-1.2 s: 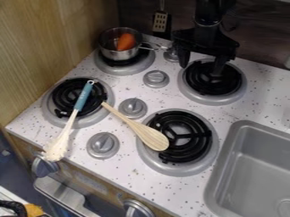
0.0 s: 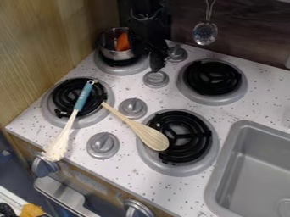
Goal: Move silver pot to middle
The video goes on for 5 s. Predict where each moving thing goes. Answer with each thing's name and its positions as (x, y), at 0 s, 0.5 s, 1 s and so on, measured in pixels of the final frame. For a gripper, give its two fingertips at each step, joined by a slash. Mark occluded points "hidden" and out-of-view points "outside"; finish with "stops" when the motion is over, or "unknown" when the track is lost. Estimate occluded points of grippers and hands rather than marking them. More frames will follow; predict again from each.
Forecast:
silver pot: (121, 44) (121, 44) (121, 44) (121, 44) (120, 46) (115, 47) (122, 55) (137, 66) (162, 81) (171, 93) (167, 91)
orange toy carrot: (126, 42) (126, 42) (126, 42) (126, 42) (126, 43) hidden hidden (136, 63) (158, 75) (167, 86) (163, 83)
black robot gripper: (135, 55)/(155, 72) (122, 46)/(140, 61) (114, 45)/(128, 58) (114, 47)/(125, 64) (115, 50)/(123, 68) (117, 57)/(121, 67) (131, 67)/(134, 73) (152, 78)/(156, 83) (180, 93)/(183, 99) (190, 106)/(194, 112) (185, 103)/(188, 108)

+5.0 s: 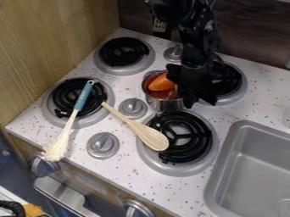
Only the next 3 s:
black robot gripper: (185, 103)/(188, 108) (180, 101)/(185, 107) (178, 93)/(192, 102) (177, 84)/(199, 97) (175, 76)/(206, 92) (170, 67)/(201, 81) (145, 70)/(174, 83)

